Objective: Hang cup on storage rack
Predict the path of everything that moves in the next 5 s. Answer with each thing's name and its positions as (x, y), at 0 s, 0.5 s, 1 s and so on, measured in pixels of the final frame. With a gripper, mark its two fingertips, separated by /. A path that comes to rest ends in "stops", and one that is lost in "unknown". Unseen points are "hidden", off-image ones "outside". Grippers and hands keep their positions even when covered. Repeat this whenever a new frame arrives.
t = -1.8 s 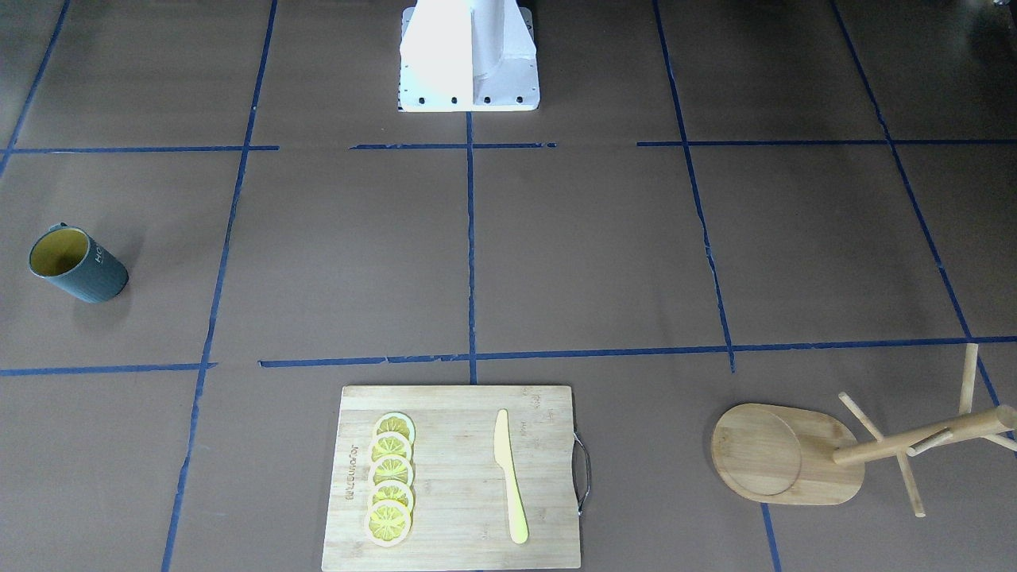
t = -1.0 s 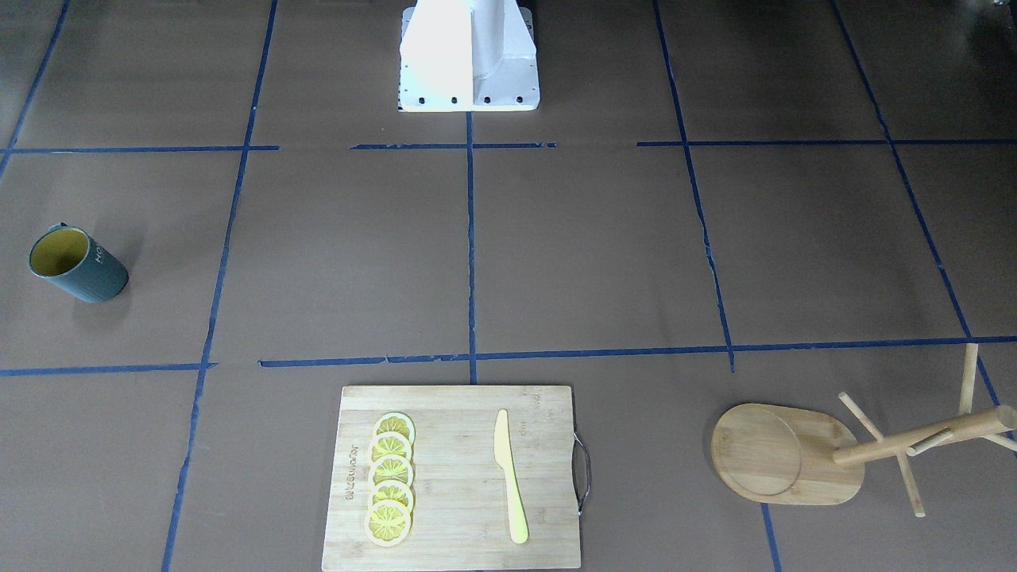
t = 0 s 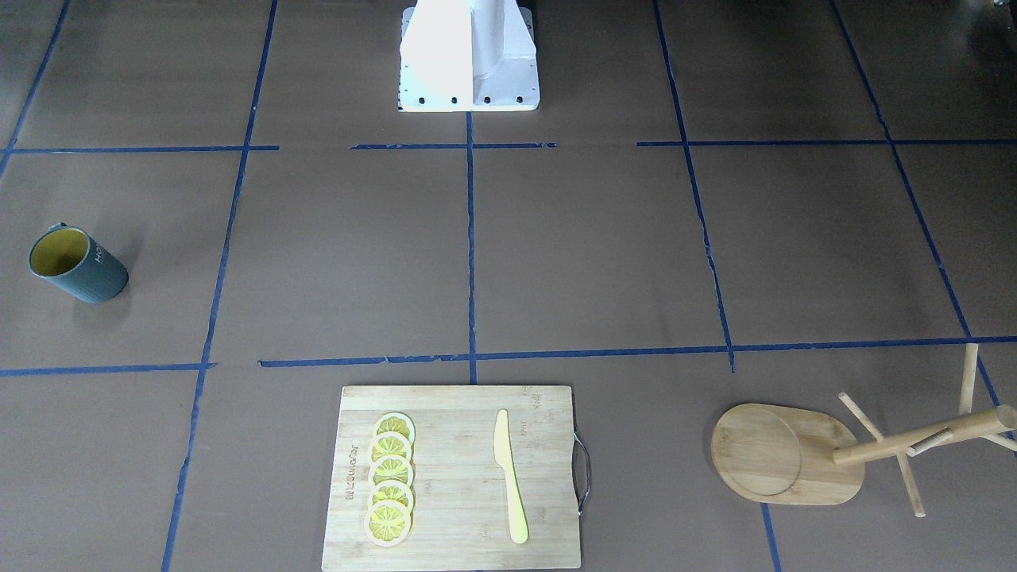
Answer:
blue mug with yellow interior: (79, 264) (79, 264) (79, 264) (79, 264) (79, 264) (79, 264) (97, 264) (124, 264) (152, 264) (228, 262) (333, 255)
robot's right gripper: outside outside outside (18, 248)/outside (51, 260)/outside (63, 258)/(2, 262) (51, 265)/(26, 266) (39, 262)/(37, 262) (75, 261)/(73, 261) (225, 248)/(223, 246) (376, 216)/(374, 214)

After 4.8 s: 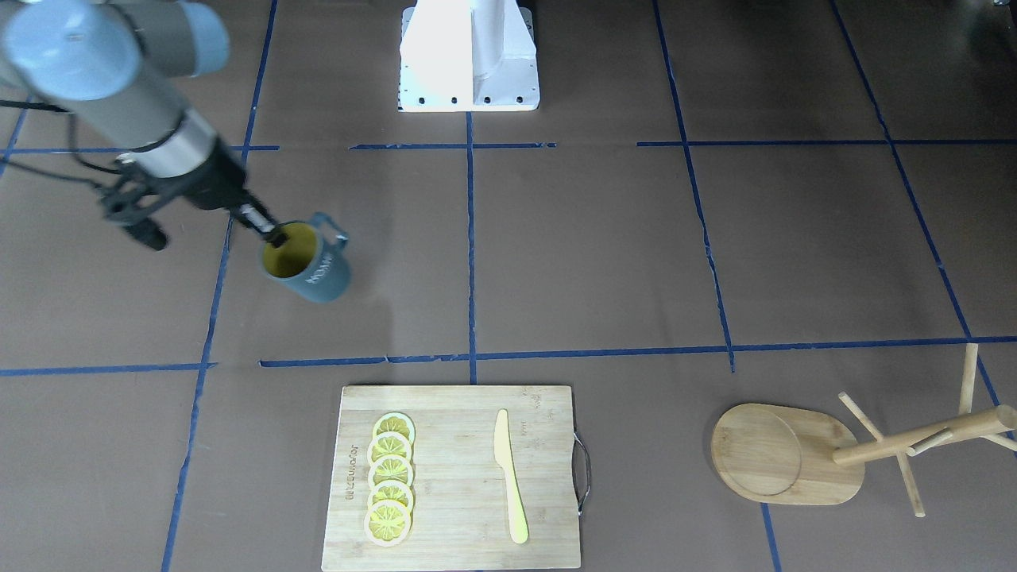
blue mug with yellow interior: (307, 259) (378, 249) (450, 239) (470, 235) stops
robot's left gripper: outside outside outside outside outside outside outside (975, 173)/(913, 150) (810, 195)/(751, 163) (675, 211)/(624, 172) (574, 224)/(528, 189)
robot's right gripper: (335, 229)/(334, 228) (414, 204)/(412, 203) (448, 208)/(447, 206) (460, 206)/(459, 204) (461, 206)/(457, 201) (474, 212)/(449, 179) (458, 219)/(423, 181) (342, 250)/(295, 212) (223, 263)/(159, 242) (110, 260)/(32, 265) (51, 250)/outside

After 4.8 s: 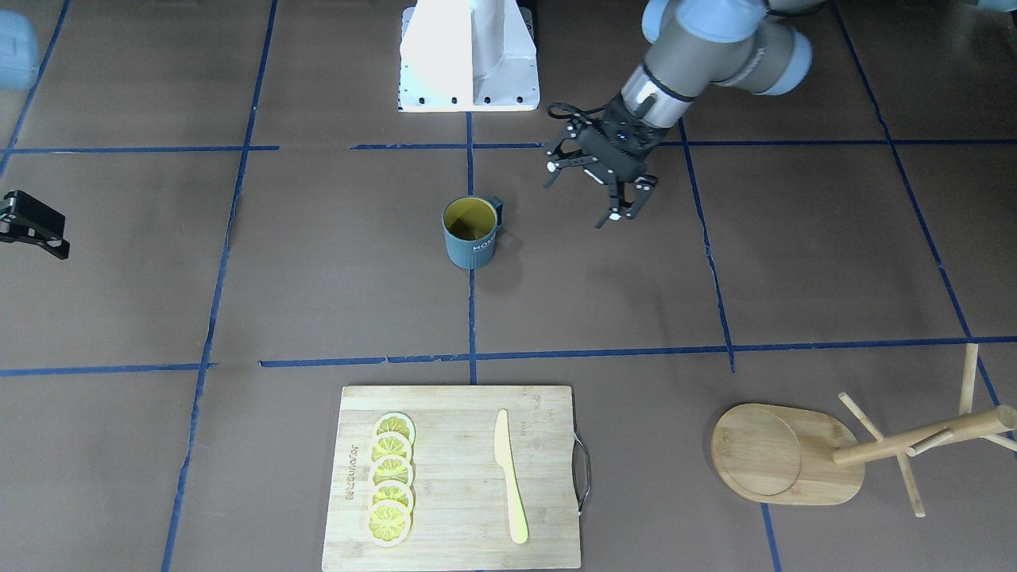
blue mug with yellow interior: (472, 232) (472, 232) (472, 232) (472, 232) (472, 232) (471, 233) (470, 235) (477, 244) (518, 277) (562, 313) (615, 358)
robot's left gripper: (599, 225)/(552, 188) (549, 219)/(507, 186) (526, 224)/(486, 194) (518, 227)/(480, 198) (508, 227)/(483, 207) (505, 230)/(483, 214) (501, 232)/(487, 222) (491, 235)/(480, 227) (524, 259)/(511, 252) (570, 283)/(556, 279) (594, 313)/(583, 312)
robot's right gripper: (63, 253)/outside (47, 249)/outside (46, 249)/outside (45, 250)/outside (46, 249)/outside (45, 249)/outside (45, 249)/outside (42, 249)/outside (12, 249)/outside outside outside

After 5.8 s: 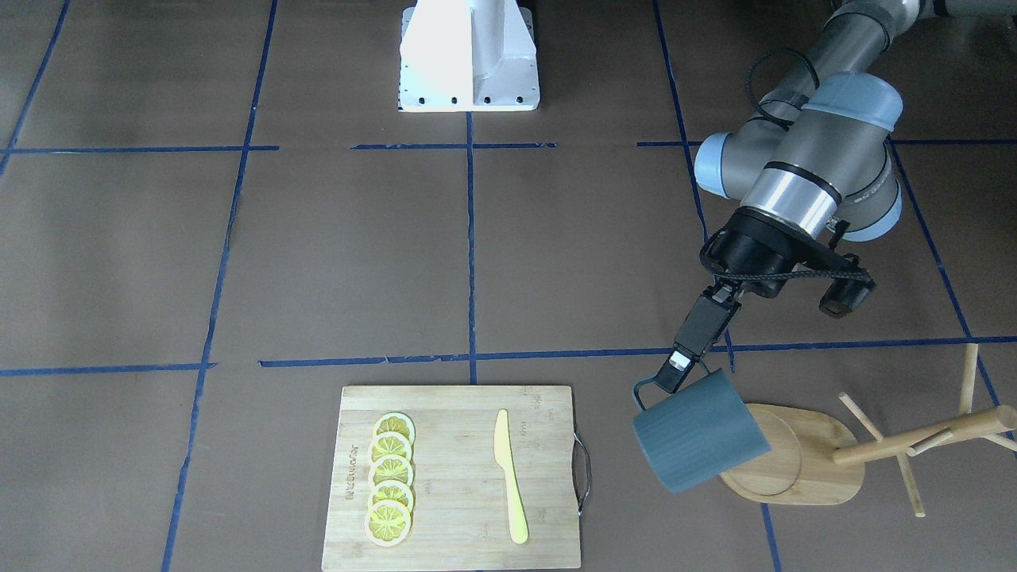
blue mug with yellow interior: (701, 429) (761, 451) (822, 473) (873, 490) (874, 486) (875, 482) (883, 476) (891, 471) (893, 466) (895, 462) (897, 455)
robot's left gripper: (677, 394)/(676, 395) (731, 421)/(739, 422) (788, 444)/(804, 446) (832, 456)/(851, 458) (828, 448)/(848, 450) (829, 444)/(848, 446) (841, 440)/(861, 442) (845, 437)/(865, 440) (848, 436)/(868, 438) (852, 432)/(871, 435) (855, 422)/(875, 424)

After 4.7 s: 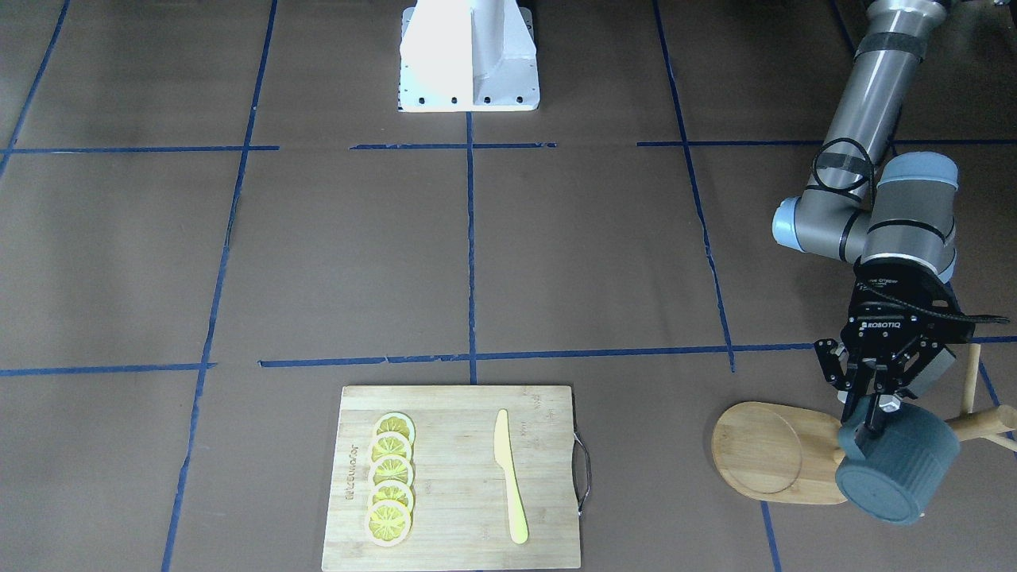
robot's left gripper: (853, 430)/(873, 433) (856, 418)/(876, 420) (864, 404)/(885, 406) (867, 401)/(888, 404) (855, 398)/(904, 405) (847, 394)/(917, 403) (848, 371)/(943, 380) (866, 307)/(960, 314) (993, 277)/outside outside outside

